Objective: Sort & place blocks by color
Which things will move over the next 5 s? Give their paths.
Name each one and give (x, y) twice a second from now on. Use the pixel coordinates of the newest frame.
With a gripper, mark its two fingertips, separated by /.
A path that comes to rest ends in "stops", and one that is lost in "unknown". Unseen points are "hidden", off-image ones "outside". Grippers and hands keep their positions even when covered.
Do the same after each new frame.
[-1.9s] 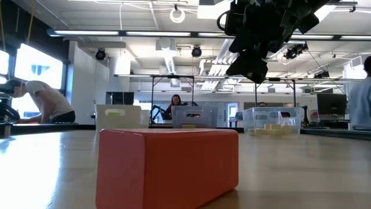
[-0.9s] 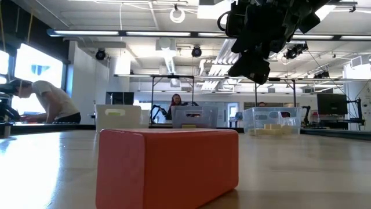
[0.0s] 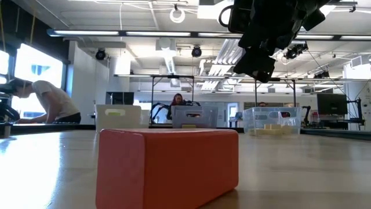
red triangular block: hidden hidden hidden (9, 78) (81, 71) (148, 53) (173, 52) (184, 68) (183, 84) (181, 99) (188, 125)
robot's left gripper: outside outside outside (27, 76)/(31, 74) (91, 65)/(94, 63) (149, 51)/(152, 47) (173, 47)/(175, 44) (180, 62)/(183, 60) (180, 87)/(183, 86) (180, 98)/(183, 97) (179, 96)/(186, 94)
robot's right gripper: (240, 49)/(236, 71) (240, 49)/(236, 71) (240, 49)/(236, 71) (240, 49)/(236, 71) (238, 45)/(233, 68) (224, 23)/(218, 47) (223, 24)/(217, 48) (216, 32)/(212, 53) (215, 33)/(212, 54) (215, 33)/(212, 54) (211, 38)/(210, 57)

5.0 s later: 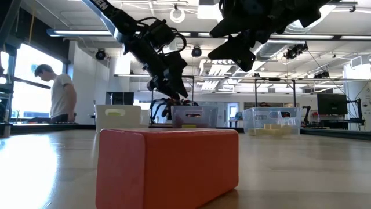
green cube: (189, 132) (189, 132) (189, 132) (189, 132) (189, 132) (189, 132) (189, 132) (189, 132) (188, 131) (186, 130) (178, 103)
robot's left gripper: (179, 96)/(186, 94) (171, 79)/(177, 77) (148, 50)/(151, 45) (125, 31)/(124, 20) (116, 55)/(114, 44) (111, 64)/(109, 54) (112, 64)/(110, 54) (112, 64)/(110, 53) (114, 62)/(112, 52) (116, 61)/(114, 51) (122, 57)/(119, 47)
robot's right gripper: (211, 38)/(210, 57) (204, 49)/(205, 61) (193, 36)/(195, 50) (189, 40)/(193, 51) (183, 34)/(187, 44) (177, 80)/(181, 86) (182, 107)/(186, 109) (186, 122)/(191, 123) (188, 133)/(192, 132) (187, 131)/(189, 132) (179, 105)/(181, 108)

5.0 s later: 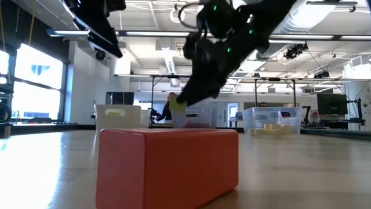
green cube: (178, 103) (173, 42) (168, 15) (166, 7) (165, 9) (164, 14) (148, 49) (133, 70) (123, 92) (119, 106) hidden
robot's left gripper: (122, 57)/(119, 47) (135, 44)/(131, 33) (151, 26)/(148, 12) (163, 20)/(161, 7) (165, 17)/(164, 7) (164, 17)/(163, 12) (148, 49)/(149, 48) (130, 69)/(133, 70) (120, 88)/(123, 89) (115, 102)/(119, 103) (112, 102)/(120, 104)
robot's right gripper: (179, 105)/(181, 108) (173, 42)/(174, 48) (169, 14)/(169, 22) (165, 3)/(166, 11) (165, 2)/(166, 10) (165, 5)/(167, 18) (168, 10)/(170, 26) outside/(169, 14) outside/(169, 8) outside/(174, 1) outside/(185, 4)

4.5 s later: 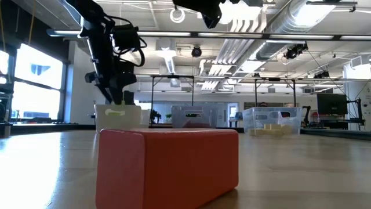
red rectangular block: (167, 168) (167, 168) (167, 168) (167, 168) (167, 168) (167, 168) (167, 168) (167, 168) (167, 168) (164, 152) (159, 126)
robot's left gripper: (115, 102)/(119, 103) (112, 102)/(120, 104) (117, 95)/(125, 95) (124, 73)/(131, 69) (121, 56)/(125, 48) (118, 50)/(121, 40) stops
robot's right gripper: outside/(174, 1) outside/(185, 4) outside outside outside outside/(164, 1) (208, 51)/(162, 72) (234, 132)/(173, 135) (230, 143)/(175, 143) (225, 145)/(185, 145) (202, 139)/(178, 142)

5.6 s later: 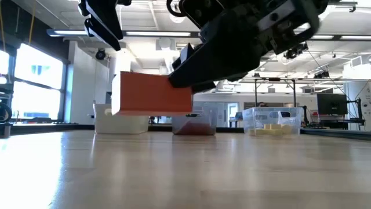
red rectangular block: (152, 94) (165, 75) (176, 70) (189, 88) (196, 106) (195, 114) stops
robot's left gripper: (120, 50)/(123, 42) (122, 50)/(123, 42) (122, 49)/(122, 42) (123, 57)/(121, 51) (126, 60)/(118, 46) (116, 62)/(106, 45) (99, 62)/(86, 46) (97, 65)/(86, 53) (101, 71)/(92, 62) (104, 70)/(97, 66) (104, 71)/(97, 67)
robot's right gripper: (173, 86)/(164, 93) (175, 70)/(173, 72) (180, 66)/(181, 66) (192, 81)/(195, 81) (197, 102)/(200, 102) (196, 104)/(202, 104) (194, 85)/(201, 87) (203, 50)/(207, 55) (231, 18)/(231, 26) (262, 23)/(262, 28) (272, 50)/(272, 55)

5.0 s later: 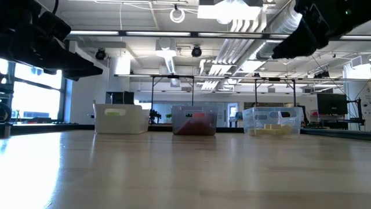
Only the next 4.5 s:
robot's right gripper: (272, 50)/(272, 55) (274, 75)/(274, 80) (279, 78)/(279, 82) (284, 77)/(285, 81) stops

